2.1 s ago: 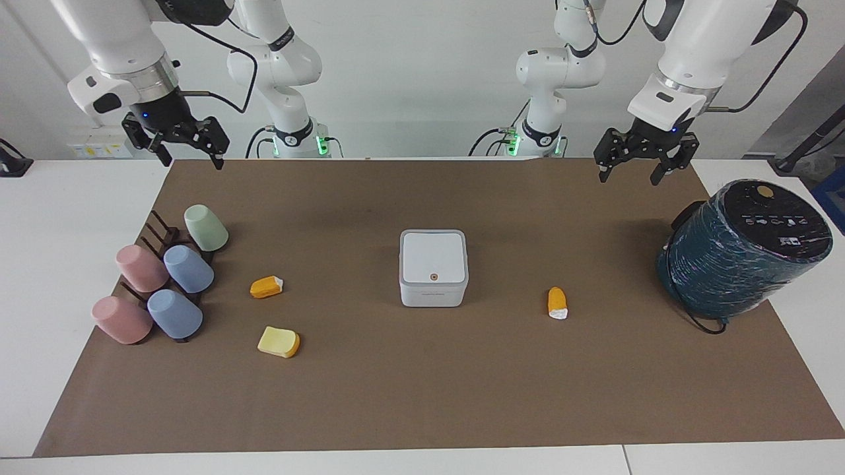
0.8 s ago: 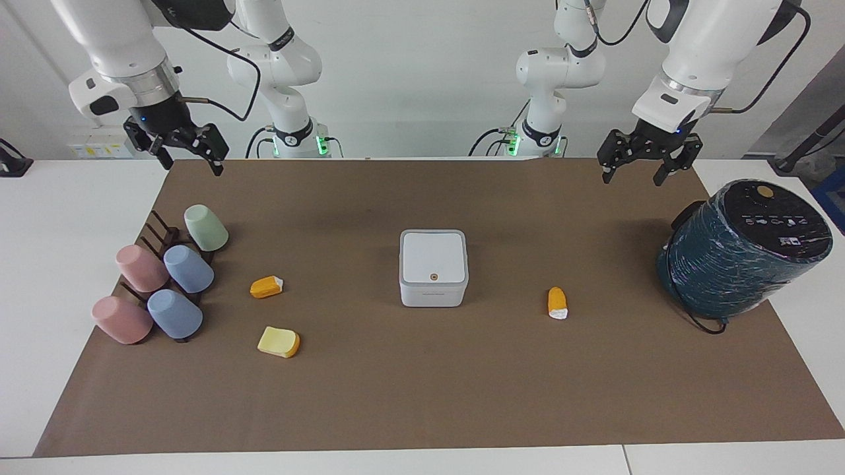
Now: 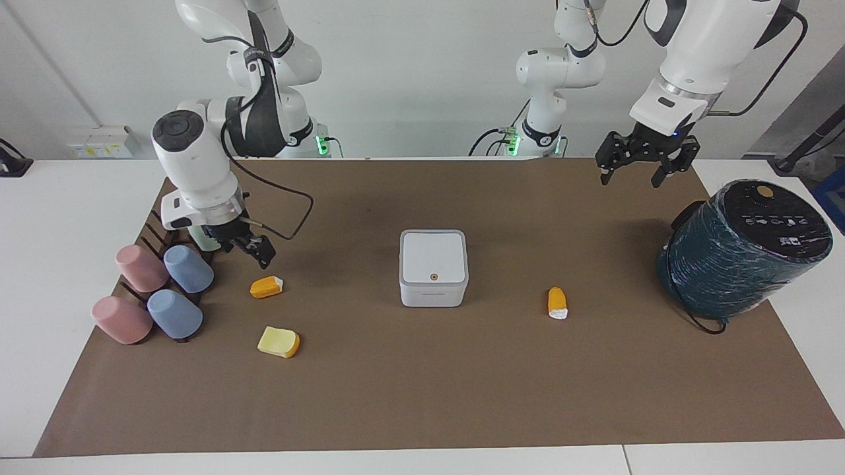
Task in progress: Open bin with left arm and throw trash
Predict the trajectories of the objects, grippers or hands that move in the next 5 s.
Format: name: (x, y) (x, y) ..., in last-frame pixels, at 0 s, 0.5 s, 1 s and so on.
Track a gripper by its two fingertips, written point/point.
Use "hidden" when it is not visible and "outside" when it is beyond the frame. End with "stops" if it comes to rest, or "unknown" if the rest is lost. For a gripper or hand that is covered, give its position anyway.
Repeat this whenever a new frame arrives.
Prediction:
orange scrap with white tip: (267, 286) (267, 286) (267, 286) (265, 287) (259, 284) (251, 266) (251, 232) (254, 222) (283, 219) (287, 219) (296, 221)
robot's left gripper: (607, 181)/(655, 182) (568, 197)/(607, 197) (514, 228)/(522, 227) (476, 252)/(480, 250) (460, 258)/(460, 258) (447, 261)/(447, 261) (438, 268)/(438, 268) (436, 275)/(436, 275) (436, 276)/(436, 276) (439, 272)/(439, 272) (478, 248)/(479, 248)
robot's right gripper: (231, 251)/(264, 266) (244, 271)/(274, 287) (250, 276)/(277, 292) (259, 283)/(276, 293) (258, 283)/(270, 290) (253, 267)/(266, 273) (249, 230)/(264, 235) (271, 218)/(287, 222) (283, 219)/(299, 222) (285, 218)/(301, 221) (301, 219)/(317, 221)

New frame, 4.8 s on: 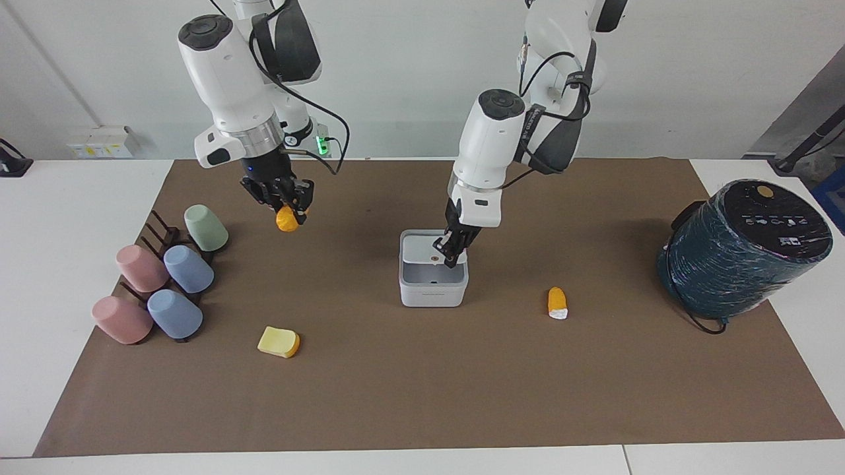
white bin lid: (433, 247) (434, 232) stops
orange scrap with white tip: (287, 219) (312, 225) (386, 250) (427, 256) (446, 268) (439, 273) stops
orange scrap with white tip: (557, 303) (557, 303) (557, 303) (557, 303) (557, 303) (557, 303) (557, 303) (557, 303) (552, 305) (515, 280) (473, 260)
robot's left gripper: (461, 258)/(461, 258) (506, 246)/(506, 246) (552, 262)/(581, 256) (565, 286)/(605, 284) (554, 293)/(591, 295) (546, 295)/(579, 298) (538, 301)/(567, 304) (542, 303)/(561, 305) (548, 304)/(562, 306) (513, 279)/(528, 280) (448, 252)/(463, 251)
robot's right gripper: (287, 218)/(303, 221) (334, 237)/(351, 238) (396, 257)/(412, 257) (426, 259)/(442, 258) (426, 250)/(462, 249) (394, 259)/(435, 260) (302, 286)/(346, 285) (250, 324)/(295, 313) (254, 354)/(296, 336) (253, 356)/(288, 330) (265, 353)/(287, 335)

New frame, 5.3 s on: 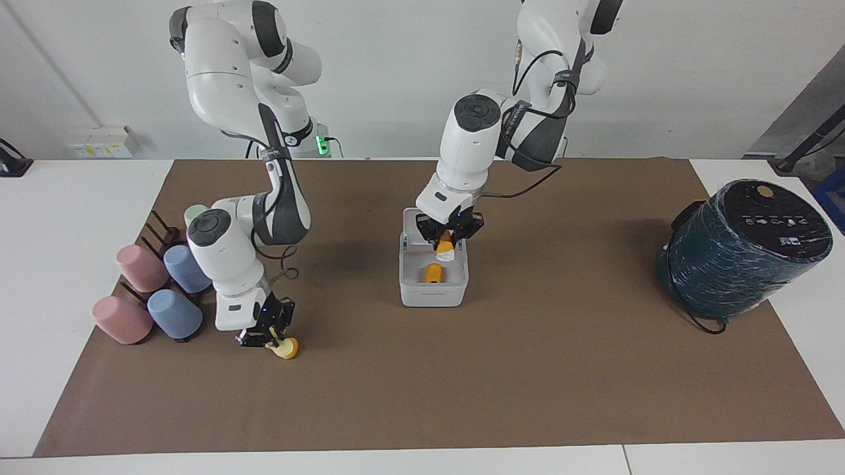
orange scrap with white tip: (445, 247) (453, 262) (446, 276) stops
pale yellow food scrap: (283, 346) (285, 342) (305, 314) (372, 287) (417, 267) (429, 259) (422, 260) (419, 267) stops
robot's left gripper: (437, 247)/(451, 247) (428, 247)/(457, 245) (457, 246)/(488, 243) (571, 242)/(604, 241) (621, 205)/(657, 206) (614, 176)/(653, 178) (607, 178)/(648, 180) (607, 178)/(652, 180) (609, 181)/(654, 183) (617, 186)/(663, 187) (617, 186)/(664, 187)
robot's right gripper: (276, 347)/(282, 342) (280, 338)/(283, 336) (300, 310)/(302, 309) (377, 279)/(380, 278) (420, 258)/(423, 258) (427, 252)/(430, 252) (420, 252)/(435, 251) (408, 250)/(446, 247) (371, 257)/(413, 256) (270, 260)/(316, 262) (202, 206)/(250, 213)

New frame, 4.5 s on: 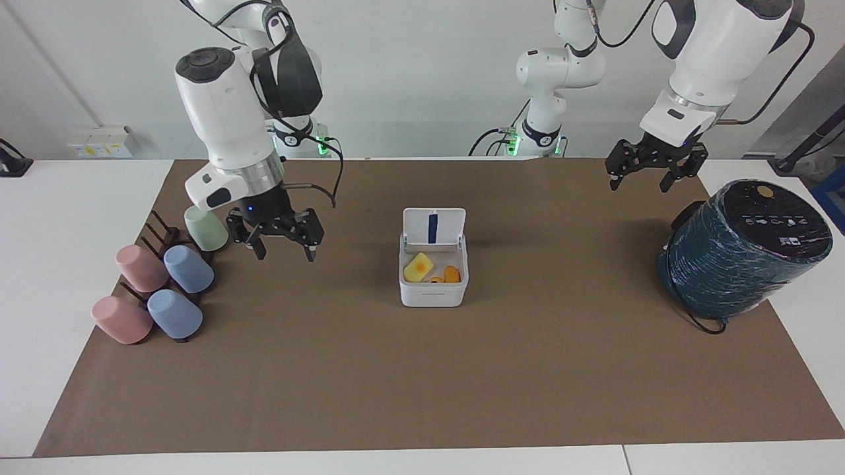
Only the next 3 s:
robot's right gripper: (265, 257)/(311, 259) (195, 202)/(244, 209) (148, 155)/(198, 160) (164, 155)/(213, 158) stops

